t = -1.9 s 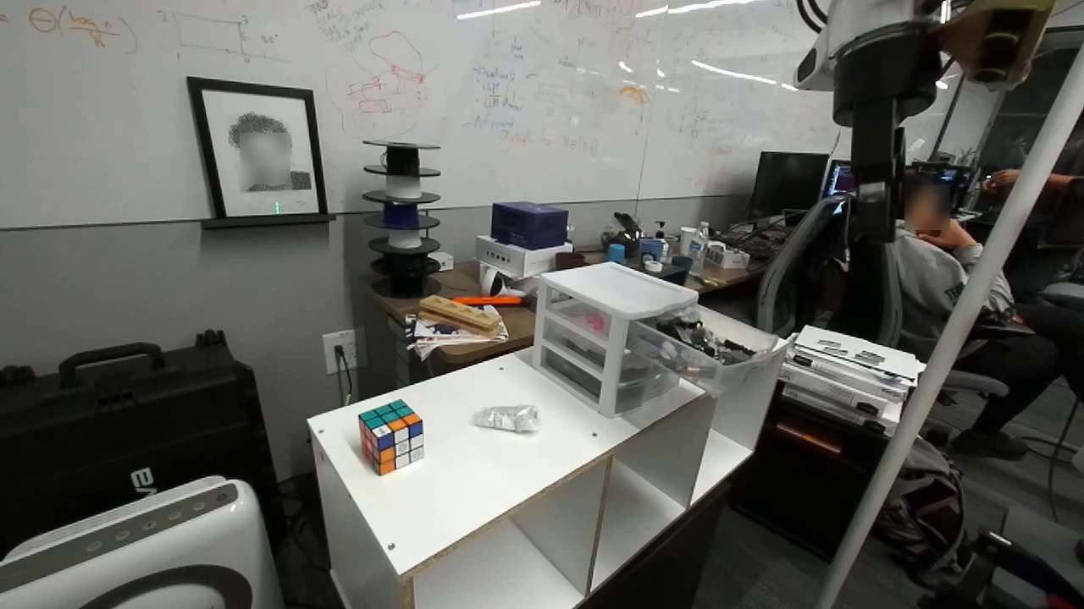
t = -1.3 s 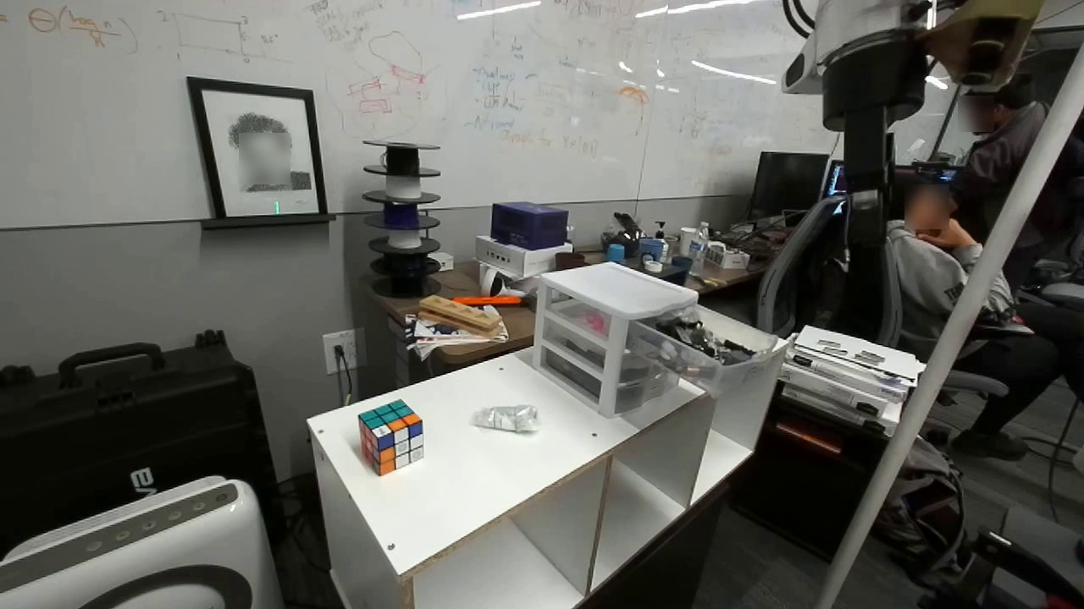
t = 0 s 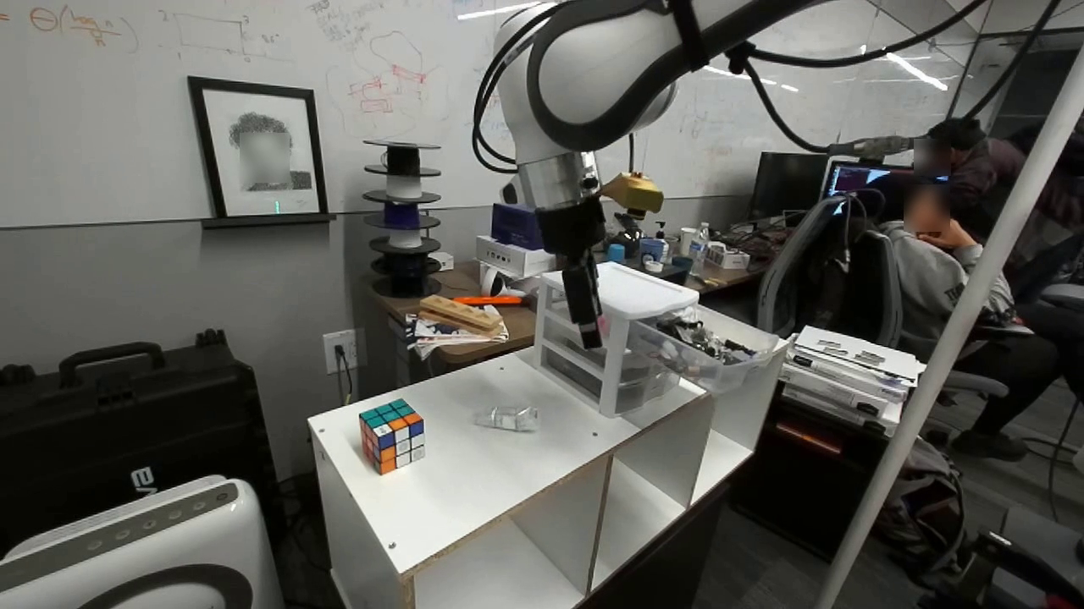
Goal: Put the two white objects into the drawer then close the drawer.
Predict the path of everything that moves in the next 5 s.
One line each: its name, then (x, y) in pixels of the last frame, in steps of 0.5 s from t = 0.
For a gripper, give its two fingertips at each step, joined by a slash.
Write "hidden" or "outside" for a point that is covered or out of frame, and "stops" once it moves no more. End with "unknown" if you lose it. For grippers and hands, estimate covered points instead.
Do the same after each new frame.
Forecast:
white object in clear plastic bag: (506, 418) (506, 418) (506, 418) (506, 416) (509, 409) (520, 361) (548, 268) (618, 231) (696, 274) (731, 322) (737, 342)
gripper: (593, 316)/(592, 346) (542, 348)/(533, 384) (531, 387)/(519, 426) (535, 405)/(527, 431) (518, 417)/(517, 421) (540, 379)/(539, 382) (564, 265)/(562, 267) (639, 229)/(637, 231) (722, 282)/(721, 284) (749, 332)/(748, 335) (751, 335)/(747, 351)

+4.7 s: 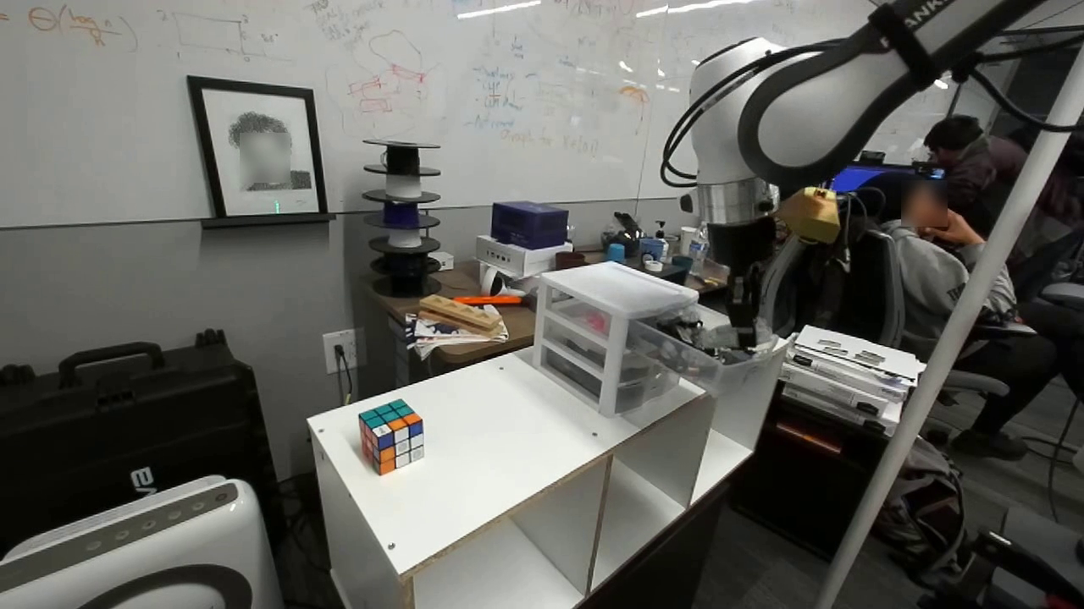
gripper: (750, 340)/(748, 346) (755, 309)/(747, 331) (763, 217)/(737, 219) (823, 255)/(787, 244) (807, 293)/(764, 281) (713, 293)/(667, 278) (716, 286)/(669, 278) (752, 282)/(712, 282) (753, 285)/(715, 285) (743, 285)/(713, 289) (720, 317)/(702, 325)

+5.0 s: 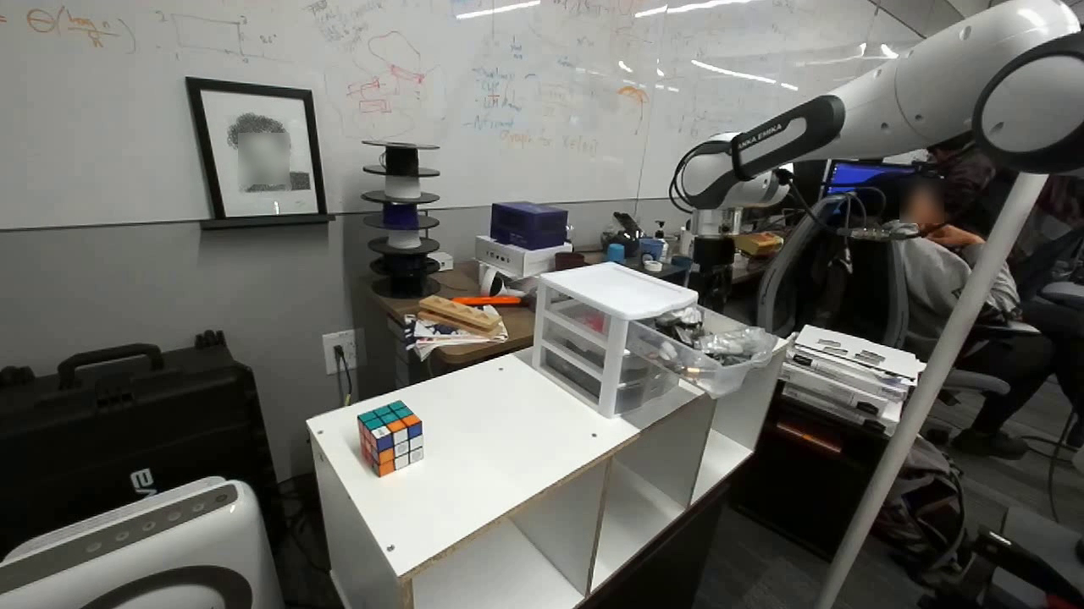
small white plastic packet: hidden hidden hidden hidden hidden hidden hidden hidden hidden (726, 273) (736, 296)
gripper: (720, 317)/(702, 325) (691, 326)/(679, 339) (689, 324)/(681, 338) (691, 334)/(693, 348) (704, 341)/(712, 354) (705, 346)/(710, 354) (703, 346)/(706, 352) (713, 327)/(709, 333) (731, 284)/(723, 288) (733, 273)/(726, 279) (749, 298)/(746, 305)

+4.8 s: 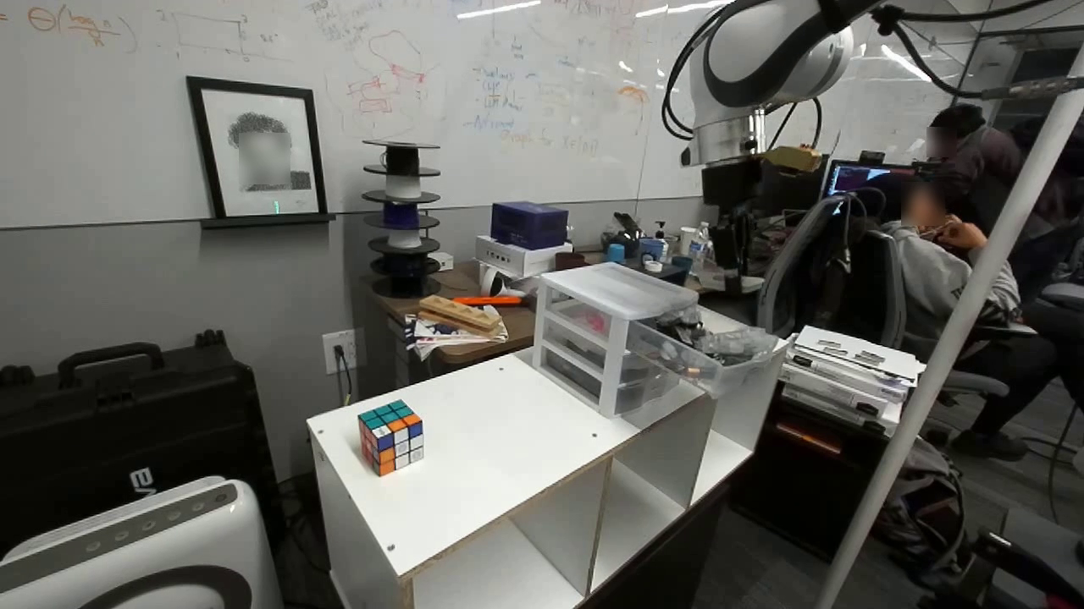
white object in clear plastic bag: (739, 343) (739, 343) (739, 343) (739, 343) (739, 343) (739, 343) (739, 343) (739, 343) (739, 343) (725, 341) (696, 329)
small white plastic packet: (732, 284) (743, 314) (720, 323) (694, 331) (693, 333) (693, 335) (693, 335) (693, 335) (693, 335) (681, 331) (657, 321)
clear plastic drawer: (703, 347) (703, 347) (703, 347) (703, 347) (703, 347) (703, 347) (703, 347) (703, 347) (703, 347) (690, 344) (662, 333)
gripper: (742, 287)/(736, 293) (755, 317)/(754, 325) (740, 332)/(741, 340) (704, 334)/(703, 343) (705, 328)/(701, 343) (733, 294)/(715, 309) (787, 304)/(757, 318) (847, 341)/(823, 366) (819, 370)/(802, 398) (776, 388)/(770, 398) (728, 368)/(727, 370)

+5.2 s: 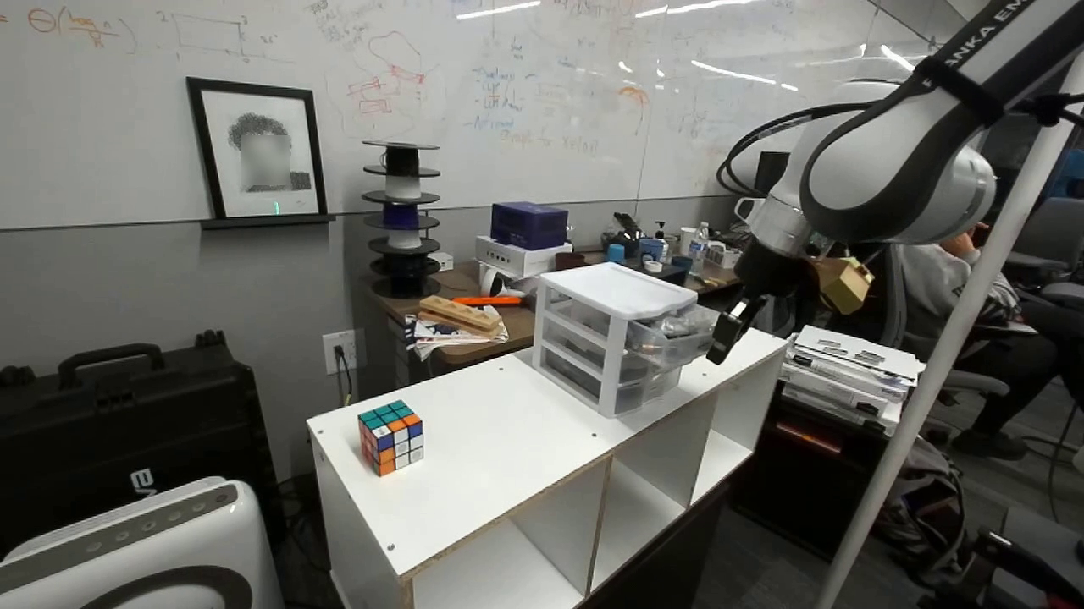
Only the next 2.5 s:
clear plastic drawer: (649, 326) (623, 312) stops
gripper: (714, 360)/(712, 362) (680, 342)/(677, 344) (675, 344)/(673, 345) (750, 349)/(747, 352) (828, 313)/(825, 314) (861, 265)/(855, 265)

